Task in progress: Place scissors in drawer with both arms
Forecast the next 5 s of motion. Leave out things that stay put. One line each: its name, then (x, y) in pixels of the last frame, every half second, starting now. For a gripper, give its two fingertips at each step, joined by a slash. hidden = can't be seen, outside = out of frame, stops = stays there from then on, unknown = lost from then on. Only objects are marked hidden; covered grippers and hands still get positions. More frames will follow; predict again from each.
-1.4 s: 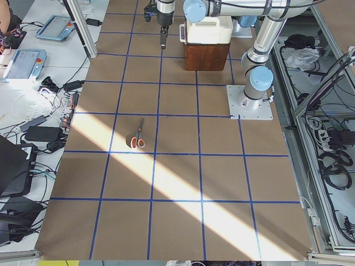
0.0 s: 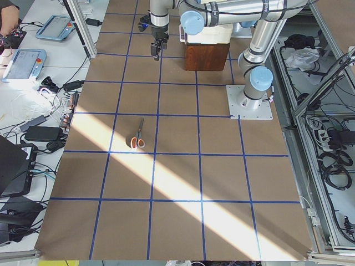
orange-handled scissors: (139, 136) (139, 136) (139, 136) (139, 136) (139, 136) (139, 136) (139, 136) (139, 136) (139, 136) (138, 133) (137, 121)
robot's left gripper: (158, 60)/(164, 49) (150, 74)/(163, 65) (144, 94)/(159, 89) (137, 115)/(153, 113) (134, 127)/(149, 127) (132, 131)/(147, 132) (132, 132)/(147, 134) (133, 133)/(146, 135) (137, 135)/(144, 136) (137, 134)/(143, 134) (133, 121)/(139, 122)
robot's right gripper: (163, 0)/outside (175, 15)/(163, 14) (178, 27)/(166, 28) (179, 30)/(166, 33) (181, 31)/(170, 35) (177, 27)/(166, 32) (178, 29)/(167, 36) (181, 31)/(170, 38) stops

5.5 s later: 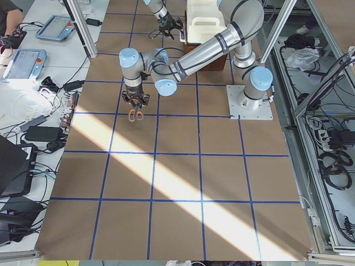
orange-handled scissors: (136, 108) (140, 95) (142, 89) (143, 82) (145, 76) (147, 71) (150, 63) (154, 55) (163, 43) (171, 33) (173, 34)
wooden drawer with white handle: (197, 37) (195, 37) (190, 37) (183, 37) (178, 37) (174, 37) stops
robot's left gripper: (136, 106)/(142, 107) (139, 95)/(145, 95) (141, 86)/(147, 87) (141, 83)/(147, 84) (142, 78)/(149, 79) (145, 71)/(151, 71) (148, 65)/(154, 65) (151, 56)/(157, 57) (160, 43)/(165, 43) (168, 36)/(173, 36) (171, 35)/(177, 35)
robot's right gripper: (184, 35)/(175, 40) (181, 37)/(175, 40) (175, 36)/(170, 39) (169, 37)/(163, 39) (162, 38)/(156, 40) (158, 39)/(152, 40) (157, 37)/(150, 38) (154, 20)/(142, 19) (158, 6)/(149, 2) outside outside

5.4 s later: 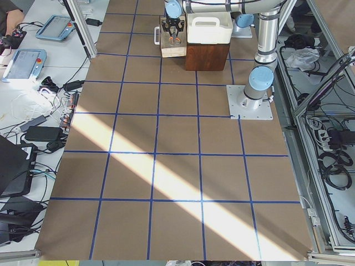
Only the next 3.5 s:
orange-handled scissors: (175, 35) (175, 38) (176, 41) stops
robot's left gripper: (172, 37)/(177, 37) (174, 40)/(179, 40) (172, 39)/(180, 38) (165, 30)/(176, 29) (161, 27)/(170, 22) (158, 36)/(162, 26) (157, 47)/(159, 36) (157, 50)/(158, 38)
robot's right gripper: outside (162, 0)/outside outside outside outside outside outside outside

